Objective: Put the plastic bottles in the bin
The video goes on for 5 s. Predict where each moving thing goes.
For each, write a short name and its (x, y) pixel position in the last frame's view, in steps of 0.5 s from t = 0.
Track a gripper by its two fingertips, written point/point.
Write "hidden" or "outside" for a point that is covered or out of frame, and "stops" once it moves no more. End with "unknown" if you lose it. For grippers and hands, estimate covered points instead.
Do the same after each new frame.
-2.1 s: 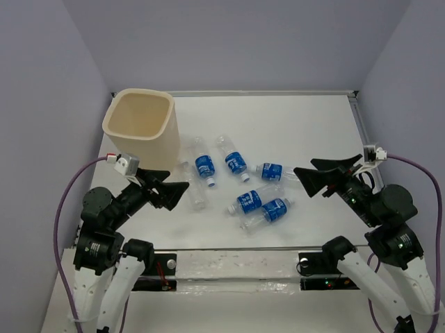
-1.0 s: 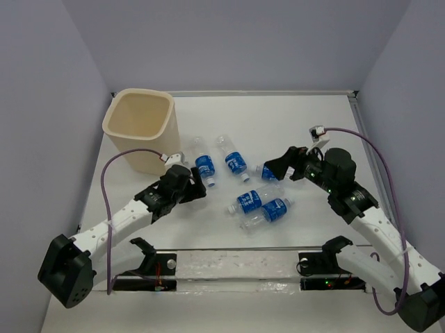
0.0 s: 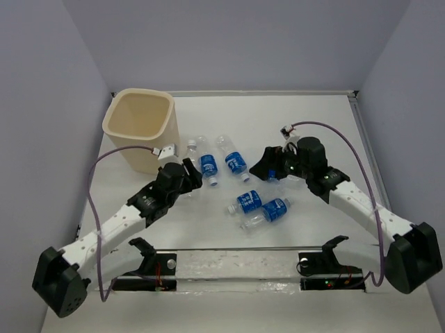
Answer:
clear unlabeled bottle: (191, 169) (159, 109) (109, 78) (120, 95) (140, 123) hidden hidden hidden hidden hidden hidden
blue-label bottle: (233, 158) (233, 158) (232, 159) (232, 160) (231, 156) (224, 140) (186, 100) (147, 91) (146, 131) stops
robot's left gripper: (186, 178)/(200, 174) (158, 118)/(175, 113) (109, 92)/(127, 82) (118, 109)/(134, 101) (115, 102)/(138, 90) (141, 137)/(164, 131) (157, 177)/(177, 172) (173, 200)/(189, 191) (175, 194)/(191, 185) (188, 185)/(208, 177) (190, 164)/(210, 156)
robot's right gripper: (249, 170)/(265, 167) (225, 148)/(242, 143) (217, 157)/(233, 149) (218, 158)/(235, 150) (221, 154)/(230, 149) (218, 135)/(228, 130) (177, 86)/(188, 80) (138, 78)/(146, 71) (133, 103)/(149, 90) (216, 129)/(234, 115) (251, 183)/(270, 176)

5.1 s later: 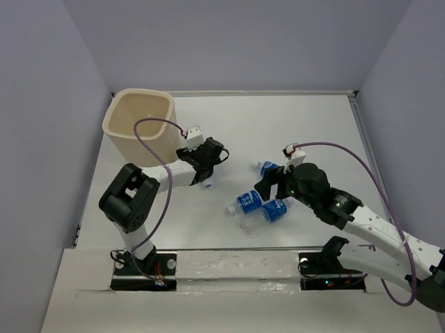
blue-label bottle: (200, 162) (204, 162) (210, 150) (189, 110) (152, 76) hidden hidden hidden hidden hidden hidden
blue-label bottle: (279, 174) (279, 174) (280, 176) (282, 169) (280, 146) (241, 125) (171, 107) (137, 97) (134, 111) stops
blue-label bottle: (267, 214) (267, 214) (268, 216) (272, 223) (277, 233) (281, 240) (282, 242) (279, 236) (278, 233) (279, 235) (280, 239)
robot's left gripper: (190, 162)/(209, 154) (195, 156)/(208, 152) (199, 156)/(212, 151) (196, 103)/(211, 96) (111, 79)/(126, 67) (112, 100)/(134, 85) (98, 112)/(120, 97) (131, 167)/(152, 161) (170, 159)/(187, 164) (249, 184)/(266, 200) (285, 219)/(295, 243)
robot's right gripper: (255, 184)/(275, 178) (269, 171)/(293, 166) (261, 176)/(280, 164) (270, 169)/(282, 161) (274, 130)/(290, 124) (231, 116)/(246, 107) (155, 94)/(168, 82) (127, 106)/(143, 91) (178, 86)/(199, 67) (269, 137)/(285, 132) (321, 147)/(339, 148)

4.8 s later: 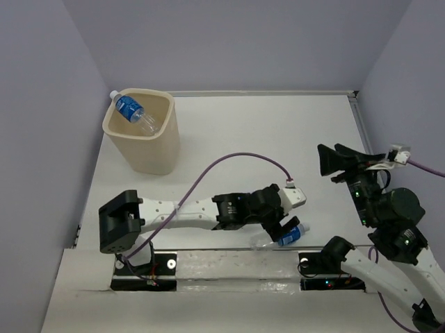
blue-label bottle: (135, 113) (135, 113) (135, 113) (135, 113) (135, 113) (133, 113) (128, 112) (122, 107) stops
blue-label bottle: hidden (256, 201) (256, 201) (256, 201) (256, 201) (256, 201) (256, 201) (256, 203) (255, 206) (247, 185) (233, 161)
blue-label bottle: (280, 237) (281, 242) hidden (212, 175) (156, 105) (136, 86) (141, 98) (144, 103) (143, 98) (144, 107) (146, 114)
robot's left gripper: (277, 208)/(289, 230) (283, 228)/(292, 252) (278, 230)/(285, 247) (226, 179)/(241, 191) (150, 98)/(171, 94) (120, 78)/(139, 70) (131, 102)/(148, 95) (135, 106)/(152, 99) (133, 100)/(150, 94) (130, 106)/(154, 98) (125, 98)/(149, 88)
robot's right gripper: (317, 143)/(332, 142) (316, 154)/(336, 154) (304, 159)/(328, 158) (297, 146)/(324, 143) (261, 164)/(281, 155) (252, 183)/(270, 172) (251, 191)/(270, 180) (244, 203)/(261, 189) (242, 214)/(257, 197) (245, 207)/(253, 196) (226, 168)/(237, 158)

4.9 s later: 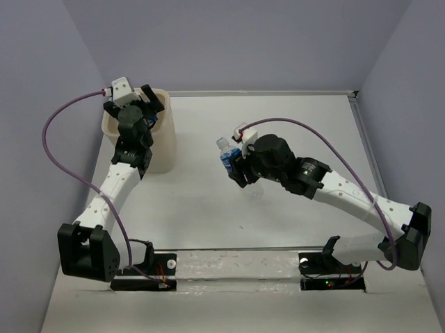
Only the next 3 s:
blue-label bottle: (240, 167) (193, 125) (165, 116) (144, 108) (151, 115) stops
blue-label bottle: (146, 114) (149, 117) (151, 117) (155, 117) stops
robot's left gripper: (126, 101)/(150, 91) (104, 103)/(128, 92) (101, 146)/(124, 134) (101, 152)/(123, 140) (99, 150)/(121, 139) (101, 147)/(123, 138) (138, 156)/(160, 156)
robot's right gripper: (230, 173)/(241, 163) (181, 127)/(192, 117) (135, 91)/(146, 81) (134, 114)/(144, 104) (135, 116)/(152, 99) (146, 111)/(164, 93) (250, 165)/(267, 150)

